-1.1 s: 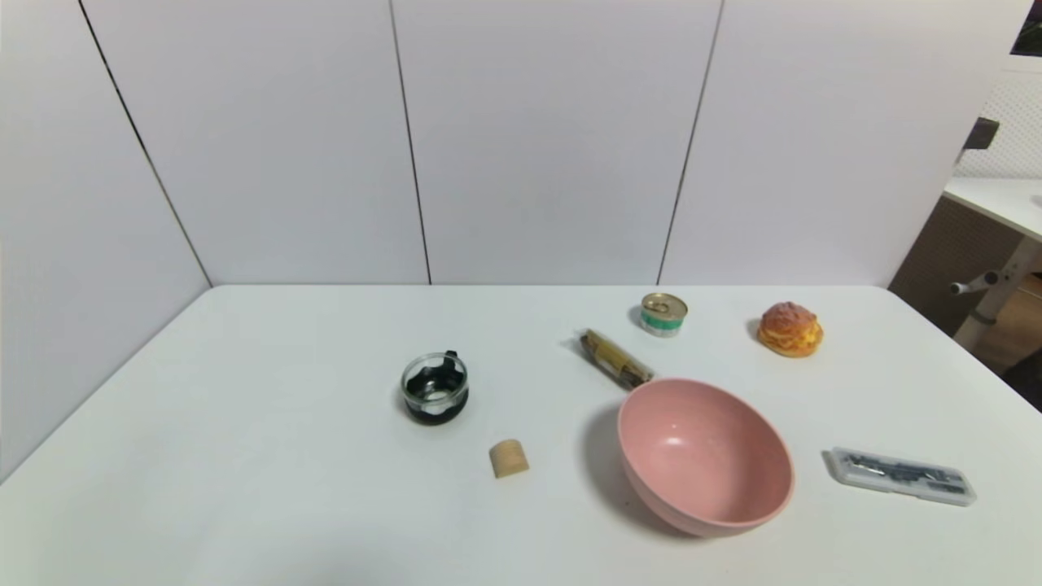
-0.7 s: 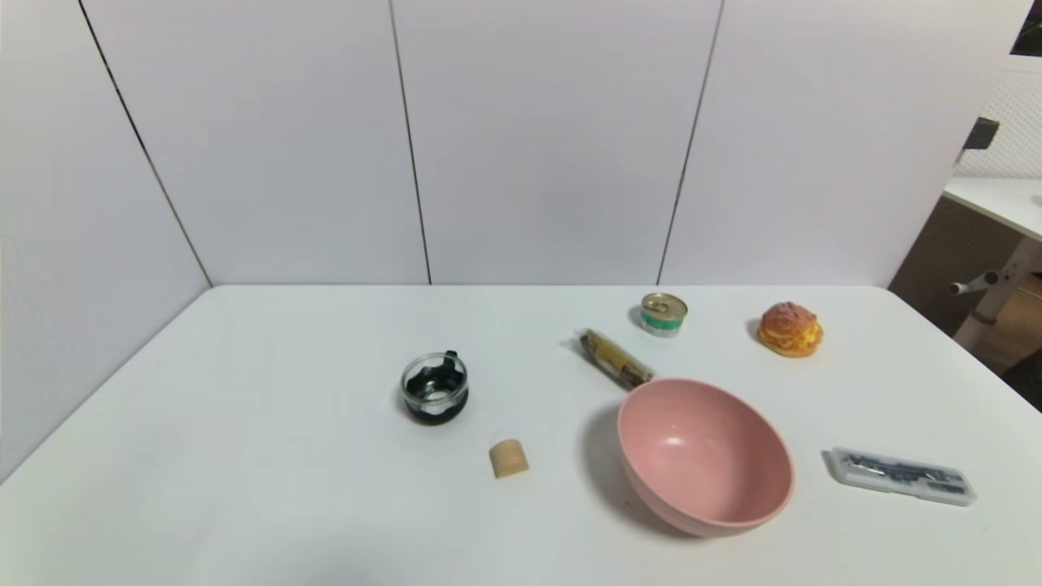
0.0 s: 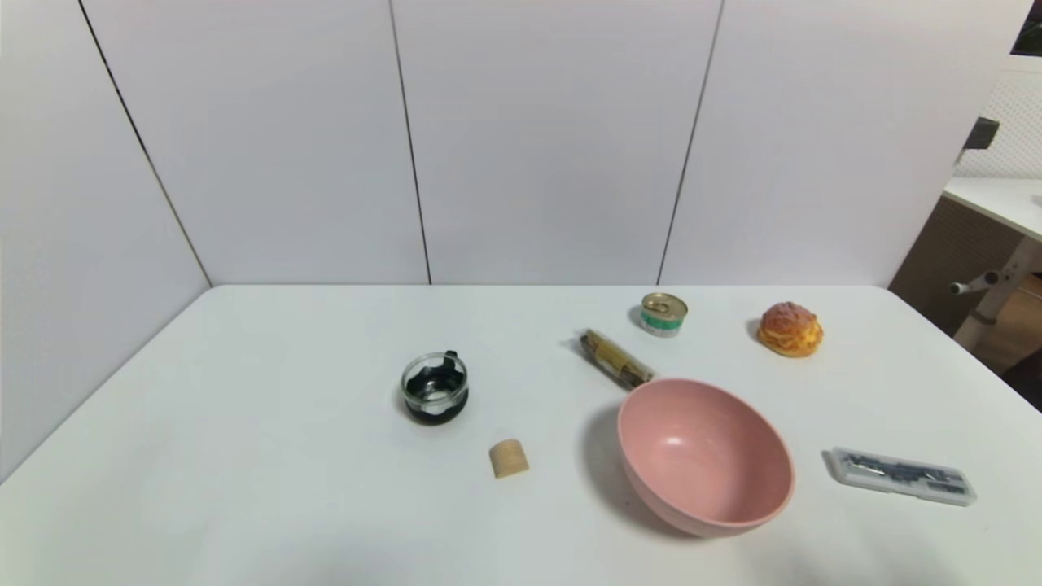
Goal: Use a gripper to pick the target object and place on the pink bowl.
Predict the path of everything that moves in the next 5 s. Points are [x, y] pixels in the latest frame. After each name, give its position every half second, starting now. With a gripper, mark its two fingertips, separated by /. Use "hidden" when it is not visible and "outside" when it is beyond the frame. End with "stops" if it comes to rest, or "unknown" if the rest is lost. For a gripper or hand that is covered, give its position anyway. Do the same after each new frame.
small tin can with green label: [663, 314] [663, 314] [663, 314] [663, 314] [663, 314] [663, 314] [663, 314] [666, 311] [670, 302] [690, 291] [727, 300]
robot's right gripper: outside [964, 132]/outside [704, 128]/[773, 111] [630, 250]/[675, 226] [631, 309]/[671, 282] [629, 303]/[669, 277] [636, 313]/[675, 288] [640, 322]/[676, 299] [650, 315]/[672, 302] [662, 289]/[686, 276] [703, 304]/[726, 285]

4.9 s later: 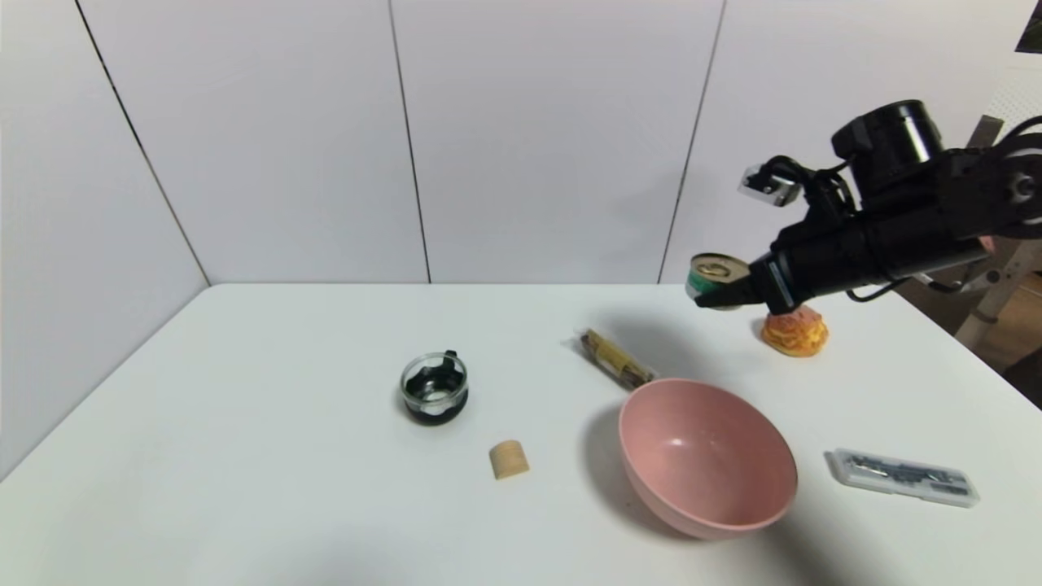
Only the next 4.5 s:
small tin can with green label: [718, 280] [782, 428] [764, 459] [724, 444] [707, 452] [694, 465] stops
robot's right gripper: [695, 294]/[718, 277] [754, 447]/[767, 403] [735, 492]/[745, 436] [695, 466]/[708, 422] [688, 471]/[709, 411] [705, 413]/[737, 347] [878, 441]/[931, 358] [981, 572]/outside outside outside

